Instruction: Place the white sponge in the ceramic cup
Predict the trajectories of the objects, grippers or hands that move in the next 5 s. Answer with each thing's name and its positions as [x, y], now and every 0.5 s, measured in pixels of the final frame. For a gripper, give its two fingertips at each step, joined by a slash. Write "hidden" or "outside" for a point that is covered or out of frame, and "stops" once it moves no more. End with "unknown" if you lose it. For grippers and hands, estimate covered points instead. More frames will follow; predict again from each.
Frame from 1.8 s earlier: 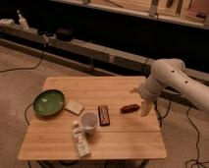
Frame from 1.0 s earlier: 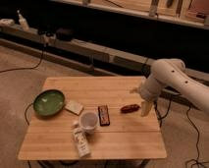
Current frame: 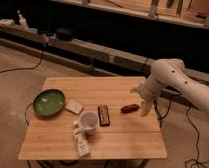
robot's right gripper: [142, 116]/[132, 96] [141, 116]/[131, 95] [132, 110]/[119, 91] [122, 105]/[106, 88] [121, 105]/[106, 88] [114, 102]/[96, 89] [99, 93]/[80, 84] [87, 95]/[68, 87] [84, 100]/[65, 92] [84, 100]/[65, 92] [86, 107]/[68, 99]

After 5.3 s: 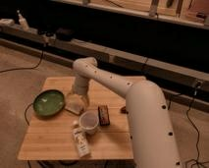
white sponge: [74, 108] [74, 108] [74, 108] [74, 108] [73, 107] [76, 108] [82, 108] [86, 105] [87, 100] [84, 97] [81, 98]
robot's right gripper: [86, 109]/[69, 100] [86, 111]/[70, 101] [85, 111]/[69, 102] [81, 110]/[71, 104] [78, 106]/[77, 105] [83, 107]/[82, 106] [90, 108]/[89, 108] [93, 108]/[92, 107] [94, 102]/[93, 101] [92, 98]/[91, 97] [88, 102]/[87, 101]

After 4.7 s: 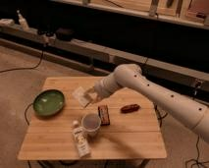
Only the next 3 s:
white sponge: [82, 97] [80, 99] [80, 103] [84, 110] [88, 118] [92, 123] [93, 124]
robot's right gripper: [90, 99]/[89, 98] [88, 102]/[87, 101] [90, 103]/[89, 102] [92, 107]/[92, 106] [97, 120]/[96, 118] [103, 129]/[97, 121] [109, 135]/[94, 113]

